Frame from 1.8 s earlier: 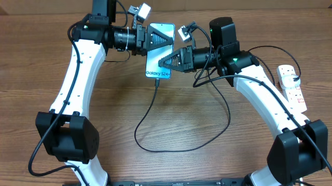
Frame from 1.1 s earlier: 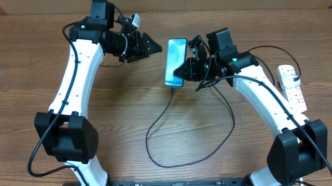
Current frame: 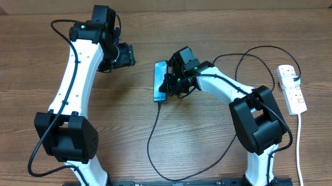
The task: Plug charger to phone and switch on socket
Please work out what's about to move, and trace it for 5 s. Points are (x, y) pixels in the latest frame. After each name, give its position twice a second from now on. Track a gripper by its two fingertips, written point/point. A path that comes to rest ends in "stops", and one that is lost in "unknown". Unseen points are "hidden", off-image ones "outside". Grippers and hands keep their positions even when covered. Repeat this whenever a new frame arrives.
blue-screen smartphone: (160, 81) (159, 79) (157, 82) (155, 83) (154, 84) stops
robot's right gripper: (162, 90)/(162, 90) (160, 88)/(160, 88) (158, 91)/(158, 91) (155, 90)/(155, 90) (154, 91)/(157, 91) (154, 90)/(160, 90) (154, 90)/(161, 90) (155, 89)/(163, 90) (167, 88)/(168, 88) (193, 73)/(193, 73) (256, 74)/(256, 74)

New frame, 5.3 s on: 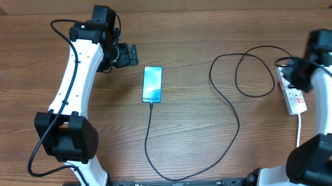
robot's right gripper: (290, 77)/(296, 83) (319, 73)/outside (318, 73)/outside (319, 82)/outside (316, 80)/(328, 103) (311, 85)/(324, 108) (309, 87)/(322, 108) (303, 88)/(318, 109) stops

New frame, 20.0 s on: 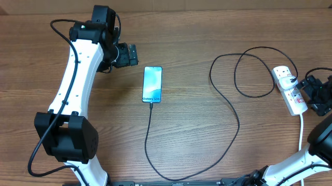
robot's right gripper: (297, 87)/(313, 106) (297, 88)/(313, 106) (297, 88)/(312, 107) (294, 90)/(309, 108) (293, 90)/(309, 108) (302, 82)/(319, 99) (302, 93)/(302, 94) (302, 99)/(302, 99) (268, 91)/(268, 91) (230, 87)/(233, 89) (228, 86)/(240, 88)

